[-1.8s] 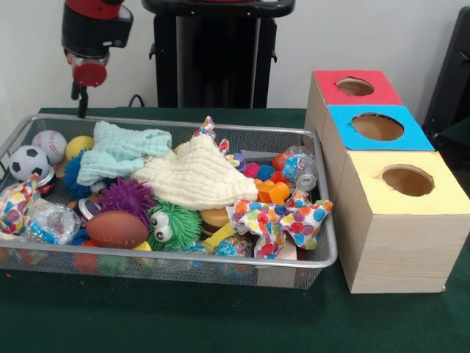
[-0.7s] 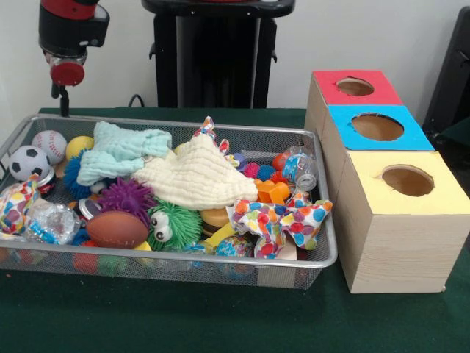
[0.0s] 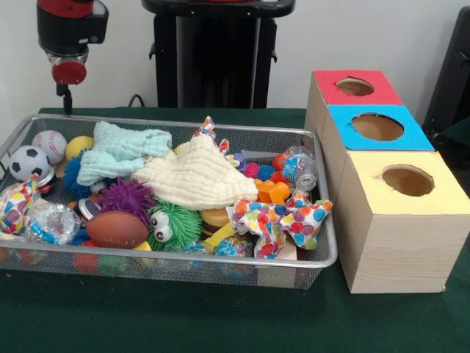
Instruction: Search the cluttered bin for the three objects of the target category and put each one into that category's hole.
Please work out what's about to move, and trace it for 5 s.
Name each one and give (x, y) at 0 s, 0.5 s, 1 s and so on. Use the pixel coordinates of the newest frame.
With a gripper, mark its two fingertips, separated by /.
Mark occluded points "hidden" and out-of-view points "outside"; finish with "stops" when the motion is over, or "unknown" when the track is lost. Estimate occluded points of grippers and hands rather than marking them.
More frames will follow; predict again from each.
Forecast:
blue spiky toy: (87, 175) (87, 175) (87, 175) (87, 175) (87, 175) (87, 175) (87, 176) (85, 179) stops
gripper: (62, 109)/(57, 95) (64, 100)/(58, 85) (55, 99)/(50, 84) (40, 115)/(34, 101) (38, 132)/(32, 118) (45, 150)/(38, 135) (70, 171)/(62, 157) (86, 188)/(77, 174) (68, 200)/(59, 186) (64, 201)/(56, 188) (56, 196)/(56, 196)

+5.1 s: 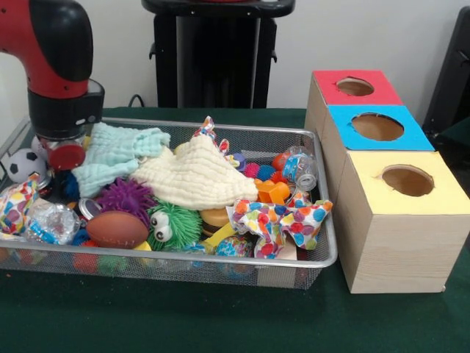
gripper: (57, 191)/(57, 191) (56, 122)/(56, 122) (64, 90)/(64, 90) (73, 116)/(73, 116) (96, 144)/(96, 144) (97, 157)/(88, 143) (85, 147)/(77, 133) (50, 112)/(46, 98) (49, 111)/(45, 97) (95, 131)/(87, 118) (91, 146)/(81, 134)

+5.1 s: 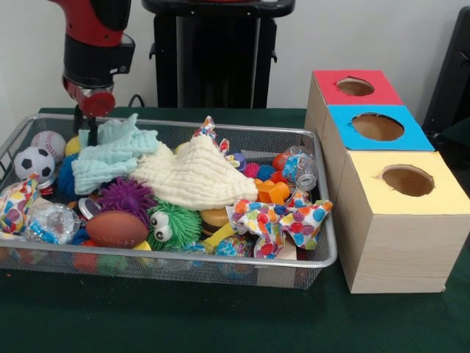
gripper: (85, 146)/(75, 133) (74, 139)/(66, 126) (53, 116)/(48, 104) (71, 125)/(64, 113) (82, 137)/(74, 125) (51, 146)/(43, 134) (40, 142)/(32, 130) (35, 107)/(29, 94) (32, 97)/(27, 83) (50, 115)/(44, 102) (64, 126)/(56, 114)

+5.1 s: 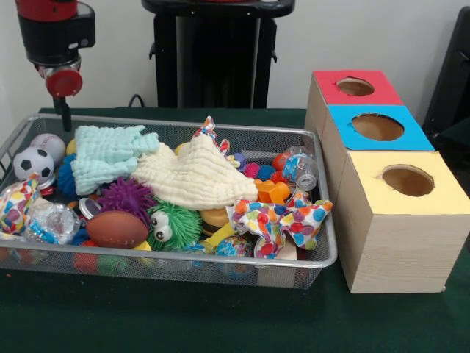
white baseball: (48, 151) (46, 153) (46, 156) (41, 159) (40, 160) (33, 158) (40, 164) stops
small soccer ball: (33, 165) (32, 168) (35, 172) (39, 174) (42, 175) stops
crushed red can: (43, 185) (42, 189) (44, 192) (47, 195) (48, 196) stops
gripper: (65, 129)/(57, 116) (66, 154)/(57, 142) (70, 169)/(60, 158) (63, 180)/(52, 168) (62, 180)/(53, 170) (52, 147)/(46, 138) (21, 102)/(21, 102) (11, 94)/(11, 94) (21, 100)/(21, 100) (28, 104)/(28, 104) (46, 121)/(36, 108)

